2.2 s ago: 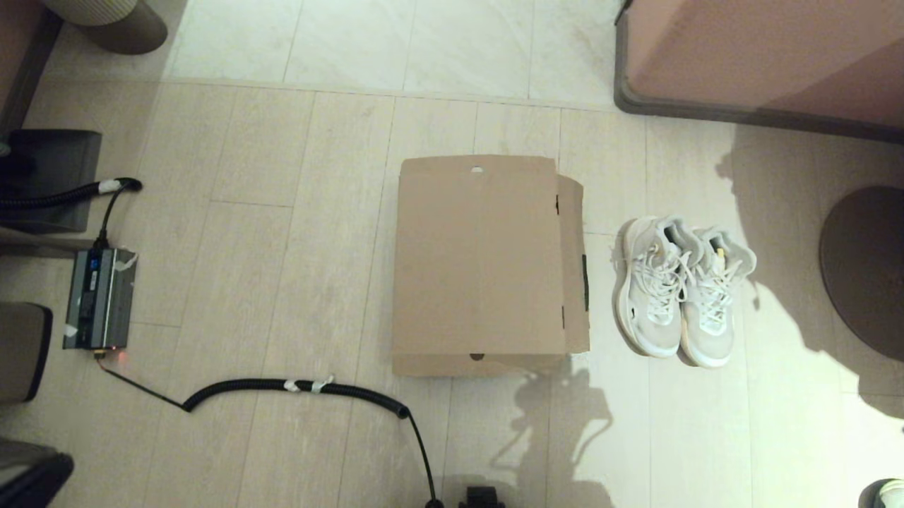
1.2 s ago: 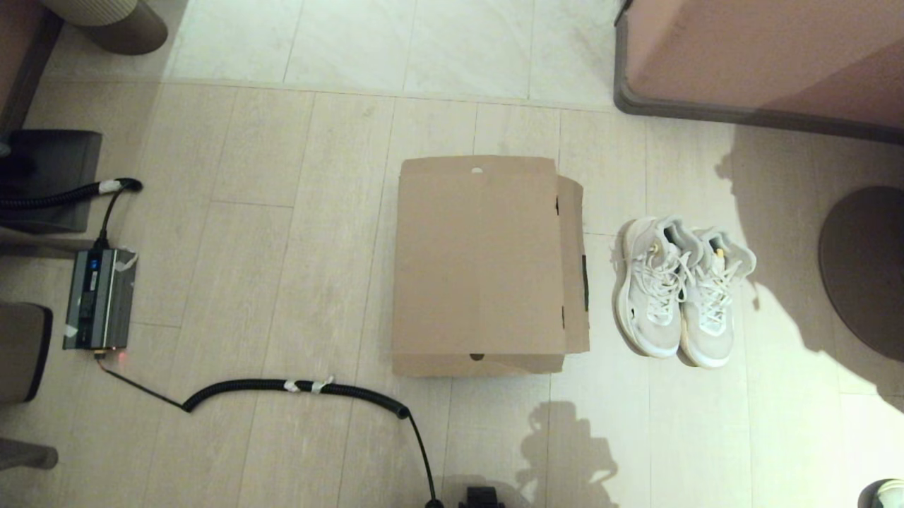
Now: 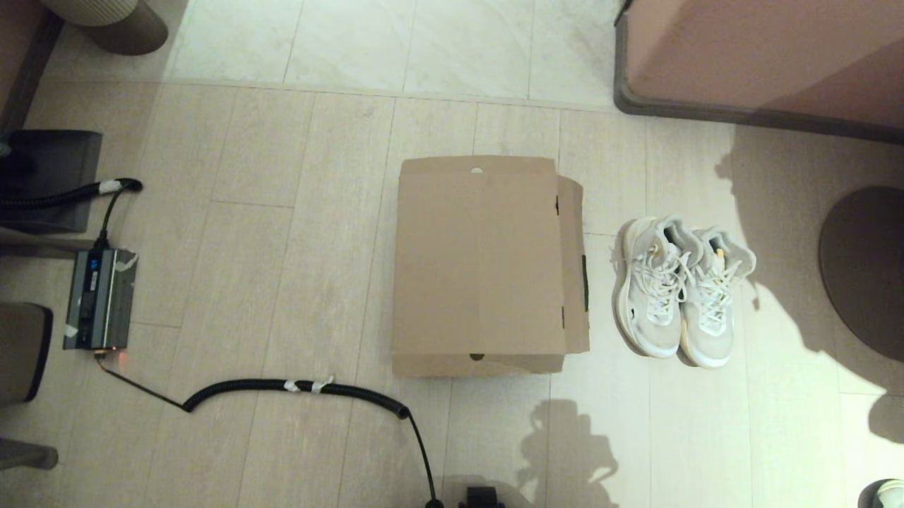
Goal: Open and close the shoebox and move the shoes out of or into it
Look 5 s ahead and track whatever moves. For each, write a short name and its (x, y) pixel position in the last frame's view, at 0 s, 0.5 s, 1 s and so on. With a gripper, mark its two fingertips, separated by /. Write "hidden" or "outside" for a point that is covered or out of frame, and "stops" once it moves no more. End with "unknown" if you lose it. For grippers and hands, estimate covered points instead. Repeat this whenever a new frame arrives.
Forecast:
robot's left gripper: outside outside outside outside outside (43, 405)/(46, 405) (212, 294)/(213, 293) (272, 290)/(274, 289) (280, 313)/(282, 312) (278, 320)/(280, 320) (277, 323)/(279, 322)
robot's right gripper: outside outside outside outside outside outside (703, 322)/(704, 322) (622, 306)/(624, 307) (595, 291)/(608, 303) (591, 273)/(594, 300) (592, 256)/(588, 289)

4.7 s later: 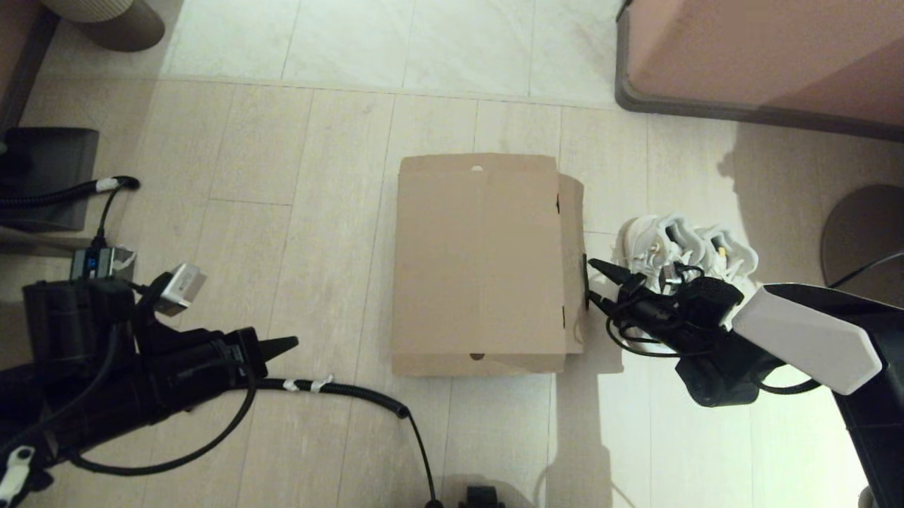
brown cardboard shoebox: (487, 265) (487, 265) (490, 260) (492, 255) (496, 248) (494, 237) (479, 228) (445, 234) (401, 248) (336, 254) (371, 275)
robot's left gripper: (278, 322)/(280, 322) (278, 323)/(279, 323) (278, 326)/(280, 325) (278, 324)/(279, 324) (274, 322)/(276, 322) (269, 320)/(271, 320) (259, 312)/(261, 311) (251, 297)/(252, 296) (192, 214)/(194, 214) outside (63, 199)/(66, 201)
robot's right gripper: (593, 261)/(591, 292) (592, 251)/(583, 287) (600, 235)/(584, 275) (614, 210)/(591, 256) (637, 174)/(602, 232) (624, 131)/(577, 205) (573, 90)/(517, 184) (502, 48)/(438, 166) (335, 160)/(312, 255) (256, 271)/(257, 343) (314, 278)/(316, 329)

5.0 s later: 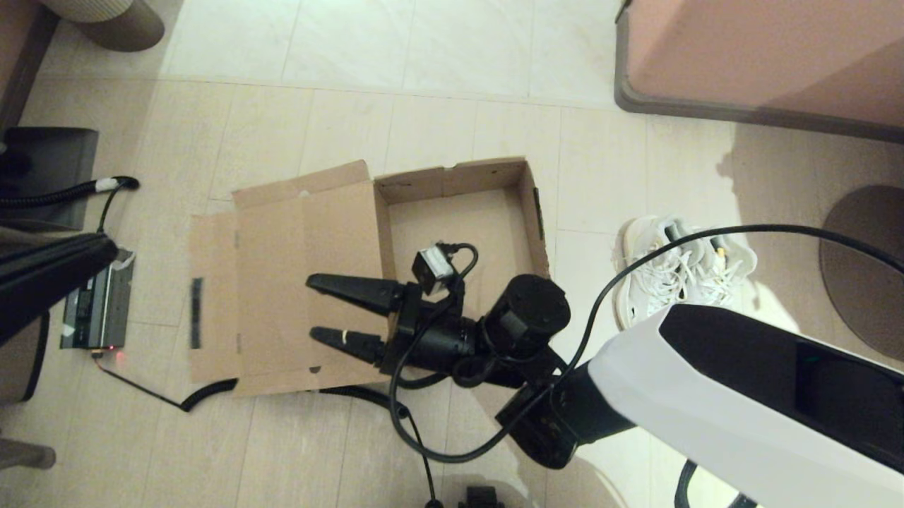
brown cardboard shoebox: (371, 275) (391, 273) (393, 272) (393, 272) (393, 272) (393, 272) (393, 272) (393, 272) (393, 272) (403, 263) (411, 262)
robot's left gripper: (63, 199)/(66, 201) (176, 238)/(178, 238) (247, 261)/(250, 260) (270, 280)/(272, 280) (283, 280)/(285, 280) (285, 297)/(287, 297) (286, 298)/(288, 298) (285, 302)/(287, 301) (285, 304)/(288, 304) (288, 303)/(290, 302) (301, 303)/(304, 302)
robot's right gripper: (314, 278)/(316, 329) (503, 205)/(502, 236) (523, 229)/(556, 233) (530, 203)/(566, 203) (542, 204)/(544, 204) (528, 204)/(529, 204) (537, 190)/(554, 189) (525, 202)/(562, 199) (526, 215)/(569, 210) (549, 218)/(597, 212) (563, 238)/(614, 231)

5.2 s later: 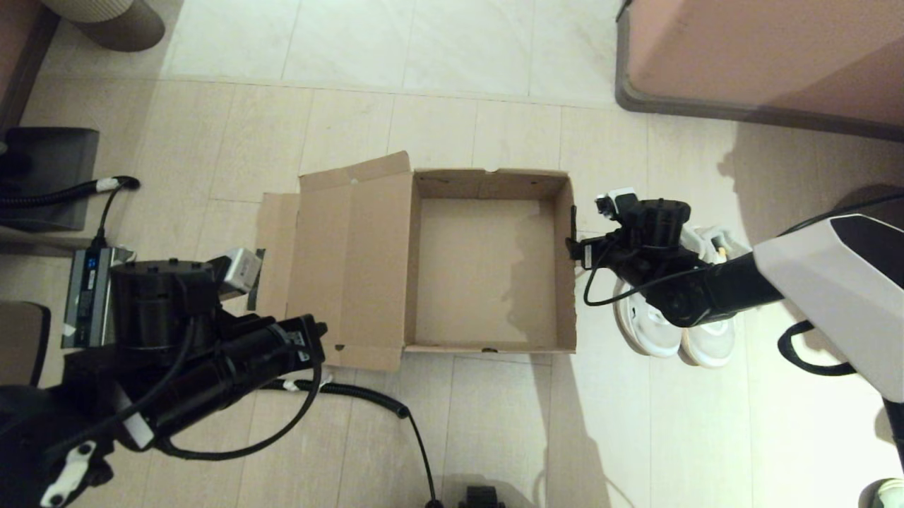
white sneaker: (653, 285) (653, 285) (653, 285) (653, 285) (651, 286) (652, 288) (653, 281) (655, 257) (649, 229) (591, 207) (529, 219)
white sneaker: (712, 296) (712, 296) (712, 296) (712, 296) (710, 296) (708, 296) (710, 288) (719, 265) (720, 235) (664, 213) (599, 227)
robot's left gripper: (306, 303)/(309, 303) (300, 301)/(302, 300) (281, 318)/(283, 317) (165, 346)/(168, 345) (17, 439)/(20, 438) outside outside outside outside outside outside
robot's right gripper: (569, 237)/(621, 229) (576, 211)/(632, 205) (662, 214)/(727, 213) (675, 239)/(736, 241) (675, 257)/(731, 260) (680, 262)/(716, 264) (696, 251)/(715, 253) (708, 221)/(728, 225) (697, 186)/(718, 189) (636, 161)/(656, 166) (563, 176)/(583, 182)

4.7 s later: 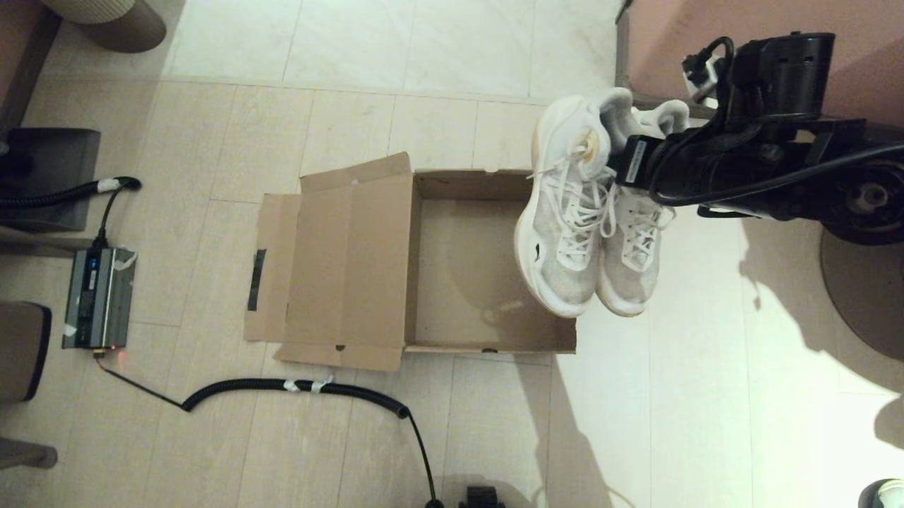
white sneaker: (565, 202) (511, 228) (493, 246) (478, 261) (470, 260) stops
white sneaker: (637, 209) (580, 237) (556, 253) (535, 267) stops
robot's left gripper: outside outside outside outside outside outside outside outside outside outside (8, 278)/(27, 263)
robot's right gripper: (610, 157)/(631, 162) (549, 186)/(570, 191) (518, 215)/(537, 219) (507, 229)/(525, 232) (490, 229)/(524, 236) (499, 224)/(549, 234) (596, 197)/(599, 198) outside outside outside outside

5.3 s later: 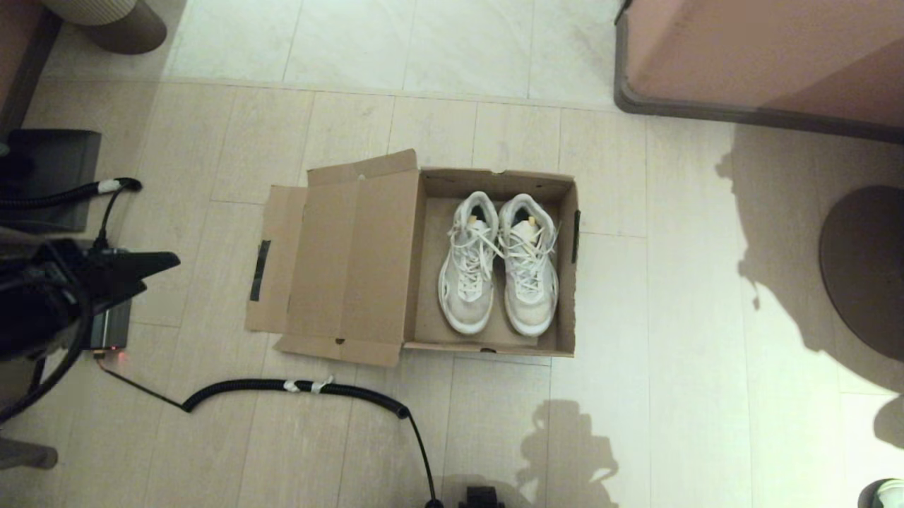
brown cardboard shoebox: (415, 260) (415, 260) (415, 260) (415, 260) (415, 260) (415, 260) (415, 260) (415, 260) (415, 258) (411, 245) (403, 230)
robot's left gripper: (117, 266)/(150, 239) (169, 283)/(198, 259) (194, 281)/(222, 266) (220, 271)/(247, 260) (237, 264)/(264, 257) (249, 270)/(275, 263) (251, 272)/(275, 260) (253, 268)/(269, 260) (258, 267)/(259, 266) (243, 239)/(244, 238) (202, 161)/(203, 160)

